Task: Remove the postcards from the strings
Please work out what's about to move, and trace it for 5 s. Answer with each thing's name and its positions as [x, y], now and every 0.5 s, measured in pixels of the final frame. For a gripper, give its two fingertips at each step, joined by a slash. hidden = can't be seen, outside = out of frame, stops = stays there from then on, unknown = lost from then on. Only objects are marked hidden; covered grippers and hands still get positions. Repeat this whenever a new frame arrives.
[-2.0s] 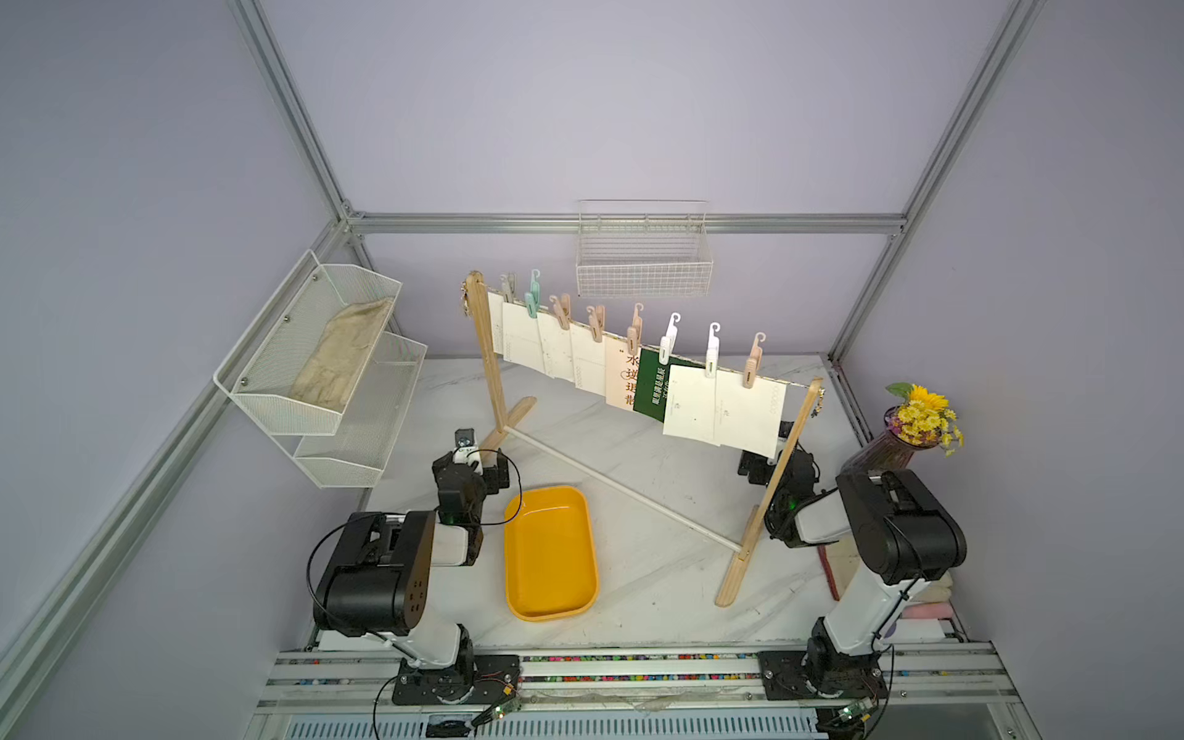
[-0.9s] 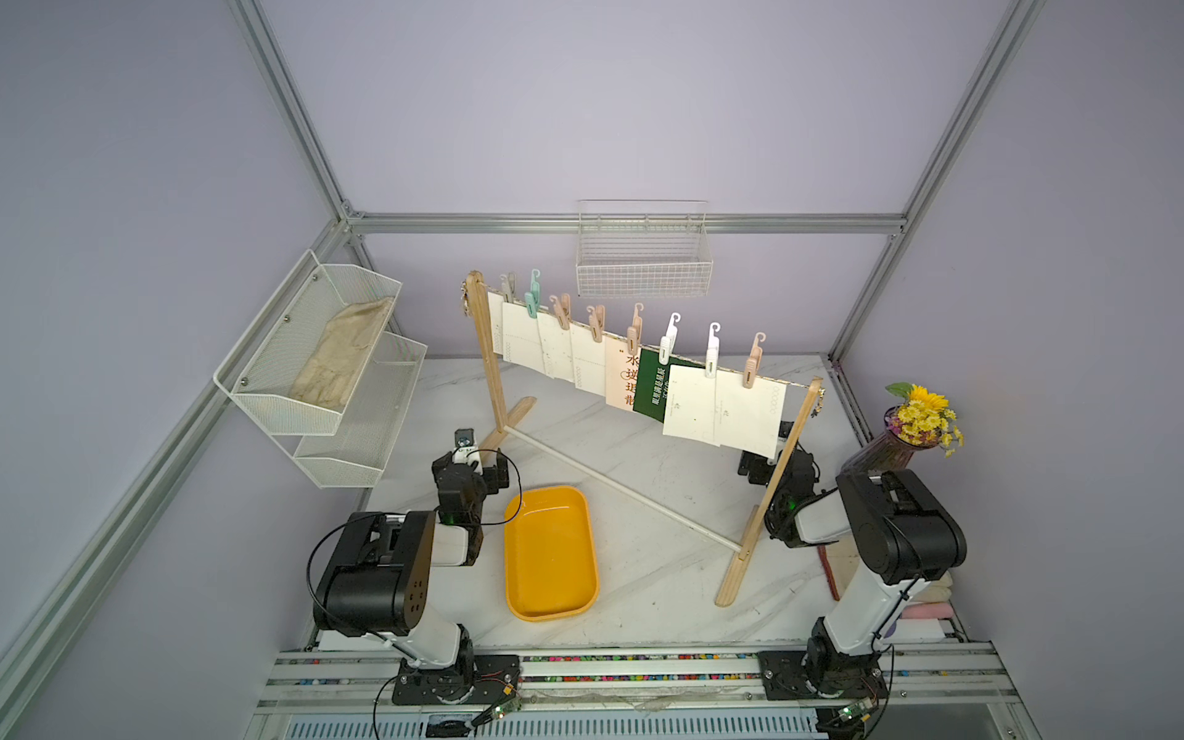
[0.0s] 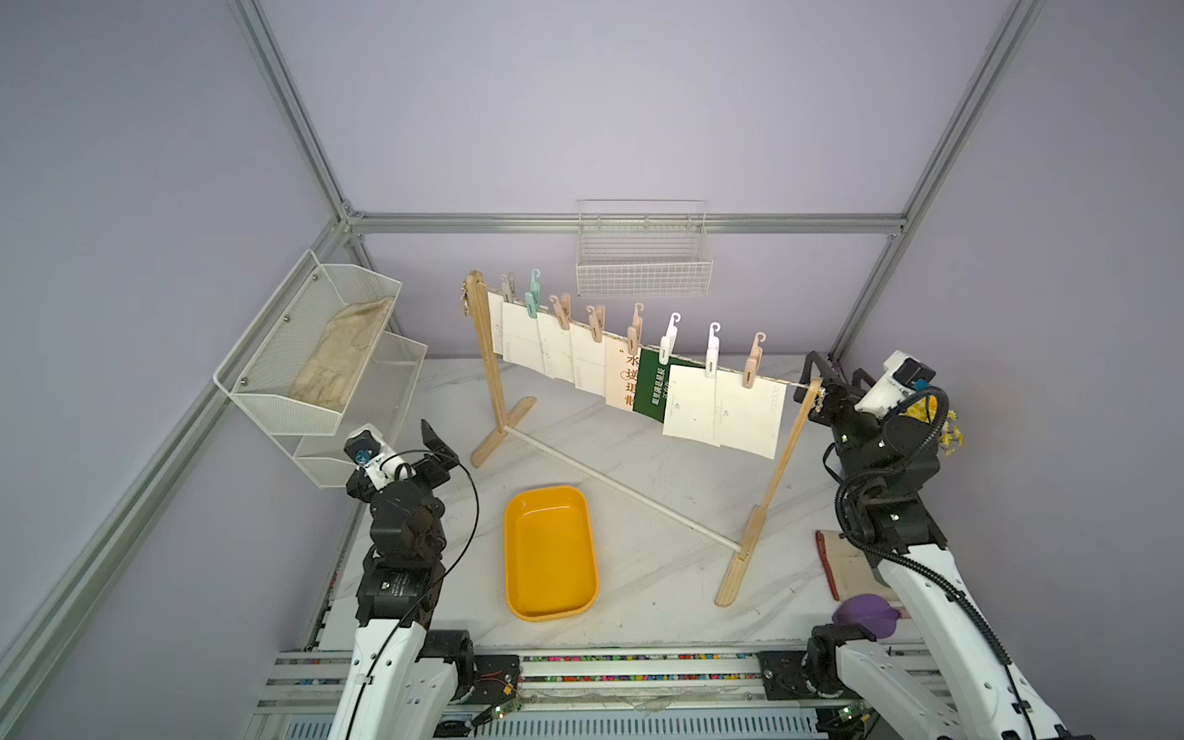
robot's left gripper: [369, 453]/[425, 423] [464, 406]/[520, 422] [585, 406]/[606, 471] [682, 417]/[691, 471] [713, 405]/[736, 443] [716, 391]/[739, 427] [731, 403]/[741, 428] [725, 407]/[727, 413] [720, 403]/[721, 404] stops
robot's right gripper: [812, 354]/[856, 372] [877, 367]/[913, 403] [845, 333]/[890, 320] [773, 373]/[798, 341] [772, 375]/[802, 344] [767, 373]/[797, 344] [762, 369]/[792, 343] [760, 357]/[792, 331] [748, 357]/[772, 332] [741, 355]/[759, 336] [735, 362]/[761, 335]

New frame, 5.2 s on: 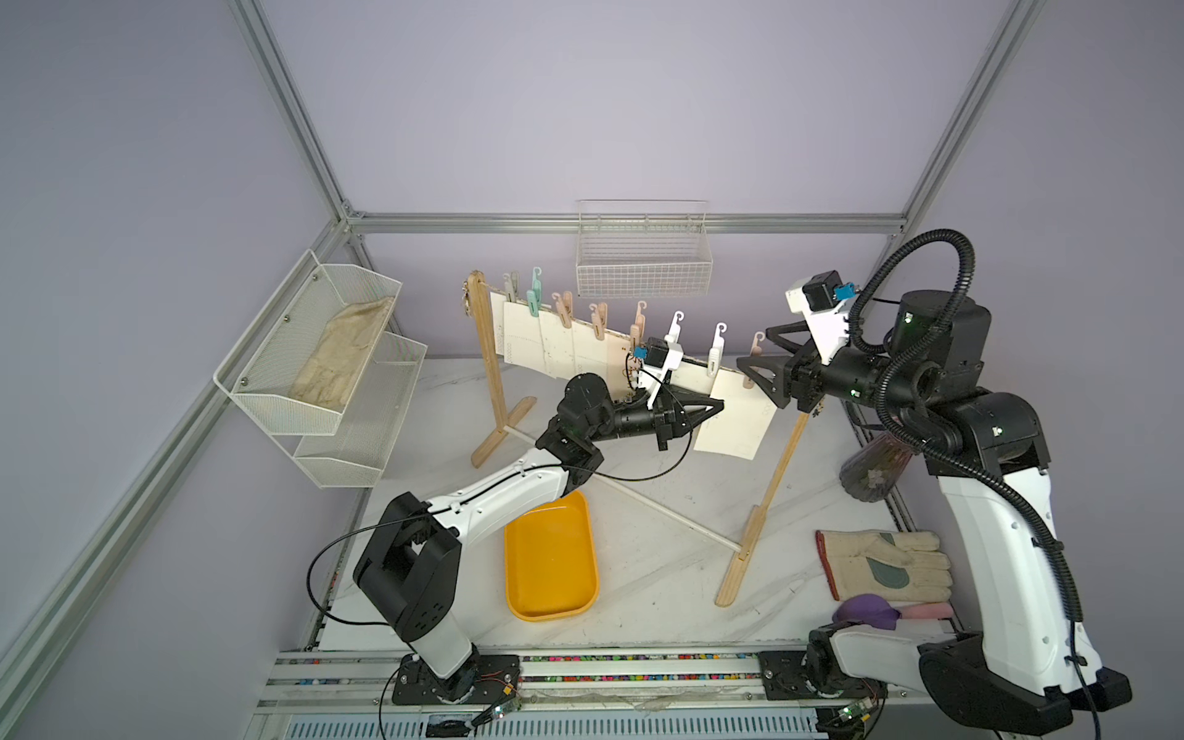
robot's right gripper: [739, 362]/[767, 335] [740, 363]/[765, 338] [736, 369]/[761, 343] [737, 368]/[763, 342] [730, 368]/[753, 343] [720, 375]/[744, 347] [718, 369]/[737, 349] stops

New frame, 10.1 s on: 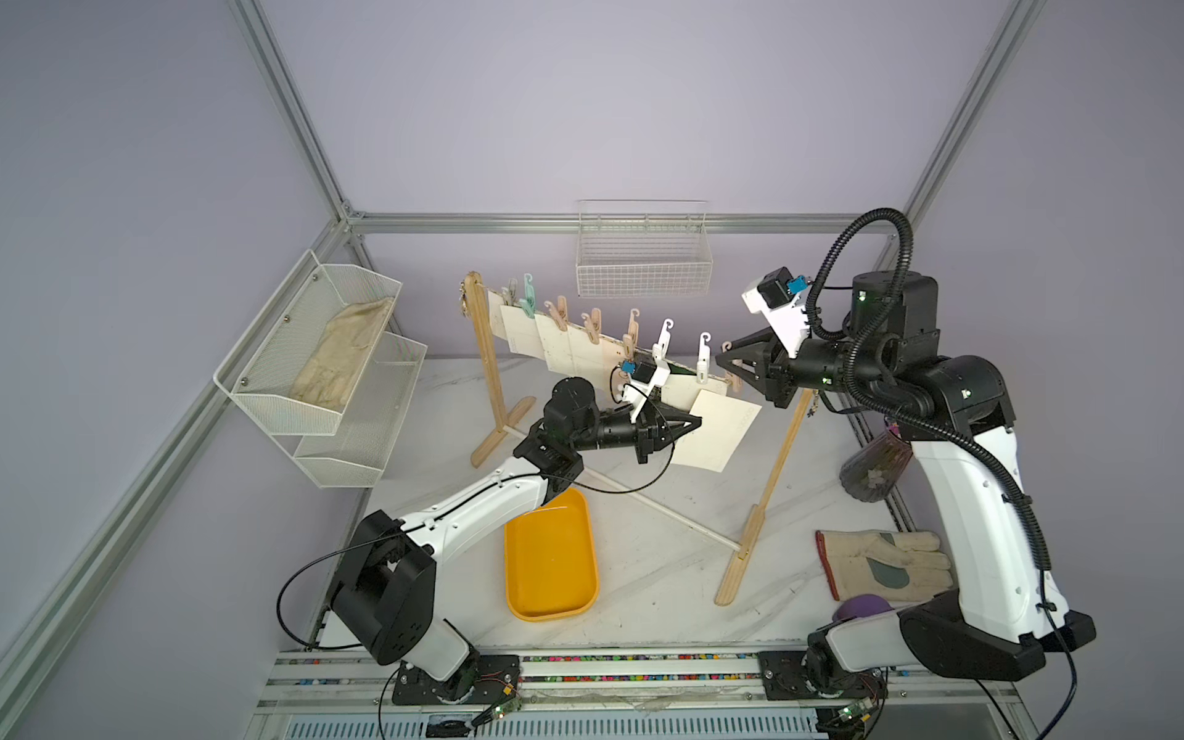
white postcard: [714, 431] [700, 444] [653, 470] [605, 486] [592, 490] [593, 491] [600, 489] [601, 489] stops
white postcard: [692, 409] [693, 405] [694, 404] [694, 405] [697, 396] [702, 384] [705, 380] [707, 377] stops
pink clothespin: [731, 370] [732, 382] [734, 388] [734, 388] [737, 380] [741, 367] [744, 360] [745, 354] stops
white clothespin: [703, 359] [706, 352] [707, 350] [707, 350] [709, 343] [713, 332] [717, 326] [720, 321] [724, 316] stops
wooden rack with string: [633, 442] [633, 442] [633, 442] [633, 442] [634, 437] [637, 428] [639, 425] [642, 420] stops
robot's left gripper: [699, 420]/[699, 421] [687, 434]/[688, 435] [642, 463]/[643, 464] [580, 478]/[581, 478] [582, 479]/[583, 479] [582, 481]/[583, 482] [590, 482]/[591, 482] stops
robot's right gripper: [715, 360]/[721, 352] [714, 371]/[738, 340] [794, 363]/[831, 324] [749, 450]/[770, 427] [739, 418]/[766, 400] [729, 385]/[766, 366] [727, 376]/[763, 363] [732, 355]/[770, 351] [722, 345]/[758, 337] [731, 356]/[754, 346] [736, 355]/[770, 344]

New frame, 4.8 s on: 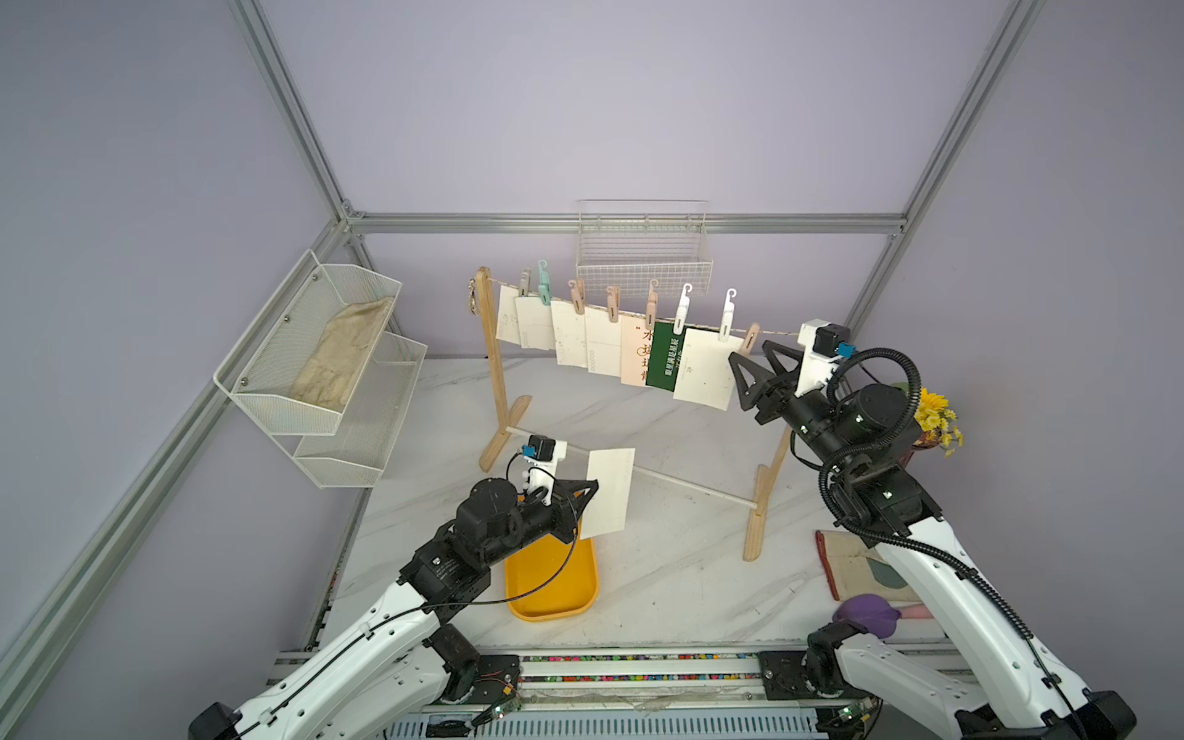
white postcard: [607, 492] [598, 514] [611, 545] [641, 567] [646, 576] stops
robot's left gripper: [595, 484]/[596, 485] [571, 505]/[573, 506] [610, 533]/[611, 533] [636, 543]/[646, 543] [633, 526]/[655, 529] [632, 509]/[655, 519] [652, 426]/[678, 450] [675, 397]/[696, 421] [693, 389]/[710, 409] [692, 371]/[709, 386] [698, 359]/[714, 373]
robot's right gripper: [733, 355]/[765, 344] [723, 388]/[752, 370] [738, 412]/[761, 387] [775, 381]/[808, 378] [741, 375]/[773, 380] [726, 353]/[753, 357] [743, 297]/[777, 292] [703, 305]/[746, 301] [714, 301]/[754, 296] [706, 318]/[738, 305] [718, 339]/[747, 308]

